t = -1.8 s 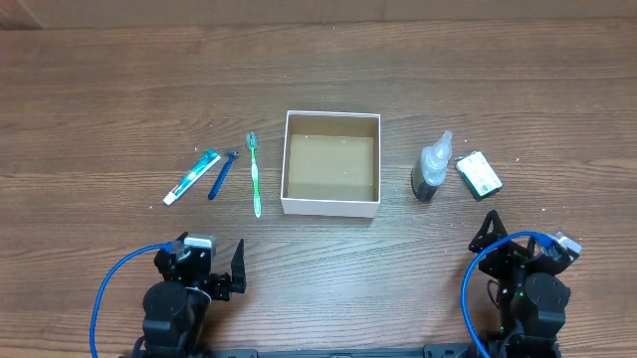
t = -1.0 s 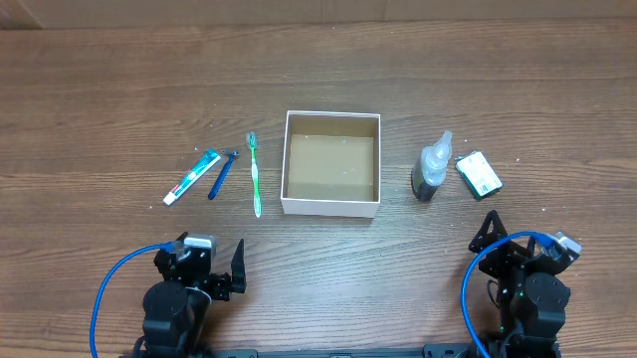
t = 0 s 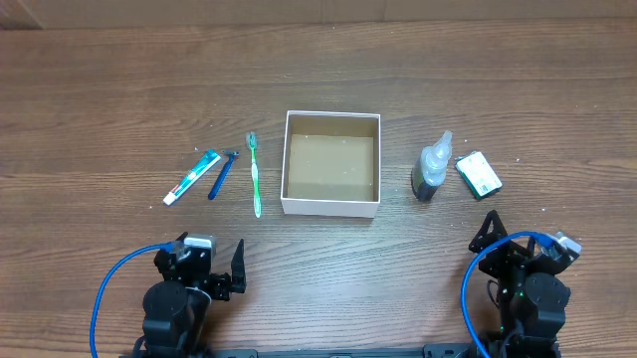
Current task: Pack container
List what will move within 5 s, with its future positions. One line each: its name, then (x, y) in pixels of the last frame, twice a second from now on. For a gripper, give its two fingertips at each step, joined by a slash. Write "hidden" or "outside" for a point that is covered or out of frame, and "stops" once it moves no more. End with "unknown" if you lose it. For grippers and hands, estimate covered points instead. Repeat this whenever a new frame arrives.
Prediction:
clear pump bottle with dark liquid: (431, 169) (431, 169) (431, 169) (431, 169) (431, 169) (431, 169) (433, 175) (390, 162) (361, 146) (366, 140) (366, 138)
right gripper: (494, 211)/(538, 237) (479, 191)/(524, 204) (470, 166)/(485, 146) (432, 165)/(436, 134) (423, 169)/(431, 141) (426, 171)/(435, 148) (431, 174)/(438, 157) (385, 164)/(392, 145) (351, 151)/(360, 131) (354, 155)/(361, 126) (448, 133)/(459, 103)

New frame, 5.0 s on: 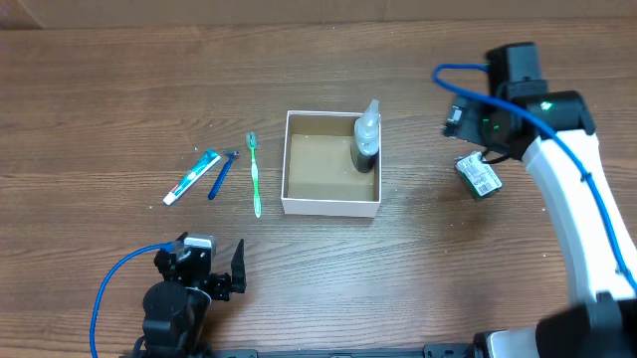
green and white soap packet: (479, 175) (479, 175) (477, 175) (420, 168) (364, 160) (332, 160) (335, 165) stops
left gripper: (185, 233)/(242, 240) (185, 233)/(242, 240) (185, 233)/(242, 240) (185, 233)/(242, 240) (185, 233)/(242, 240) (185, 233)/(242, 240) (187, 230)/(244, 238) (180, 216)/(237, 224) (159, 167)/(217, 171) (159, 161)/(195, 171) (178, 170)/(196, 177)
right gripper: (448, 133)/(459, 103) (457, 163)/(486, 150) (463, 174)/(491, 168) (408, 170)/(434, 162) (354, 166)/(377, 156) (323, 166)/(346, 155) (360, 164)/(378, 146) (440, 145)/(455, 116) (483, 130)/(505, 101) stops

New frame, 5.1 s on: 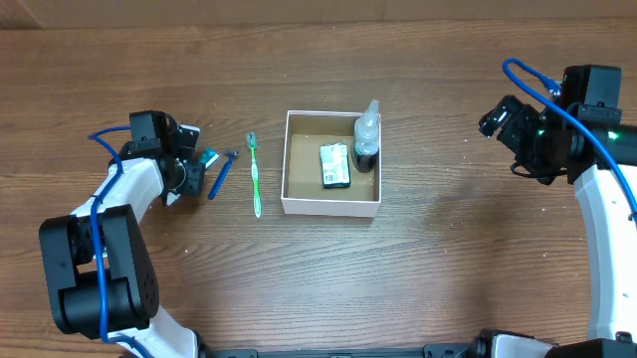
toothpaste tube: (192, 176) (211, 162) (275, 163) (297, 167) stops
blue razor: (223, 173) (223, 173) hidden (223, 173) (222, 173) (222, 181) (277, 146) (305, 170) (308, 175) stops
green toothbrush: (254, 174) (254, 174) (254, 174) (254, 174) (254, 174) (254, 174) (254, 174) (254, 174) (254, 174) (250, 150) (299, 153)
left gripper: (183, 172)/(196, 179) (203, 159)/(216, 165) (265, 158)/(282, 163) (228, 152)/(251, 159) (209, 161)/(228, 166) (216, 173)/(228, 176) (272, 140)/(282, 143) (250, 146)/(273, 150) (245, 159)/(260, 161) (244, 134)/(255, 135) (296, 136)/(306, 138)

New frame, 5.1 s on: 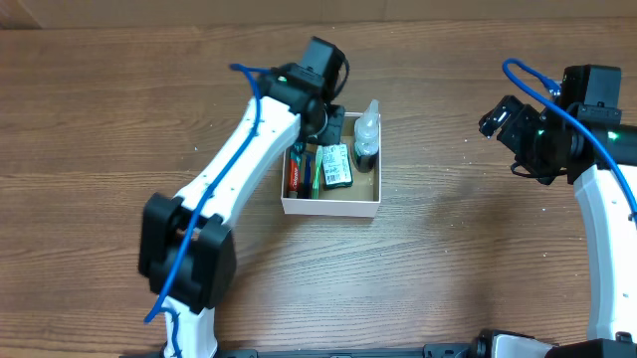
left gripper: (317, 141)/(327, 143) (202, 108)/(235, 113) (132, 96)/(165, 105) (132, 96)/(165, 105) (132, 96)/(165, 105) (132, 96)/(165, 105) (98, 147)/(151, 151) (121, 220)/(185, 219) (169, 245)/(226, 245) stops
right gripper: (483, 130)/(505, 101) (483, 130)/(505, 101) (487, 137)/(505, 107) (490, 171)/(513, 153) (470, 213)/(522, 224) (463, 216)/(514, 225) stops

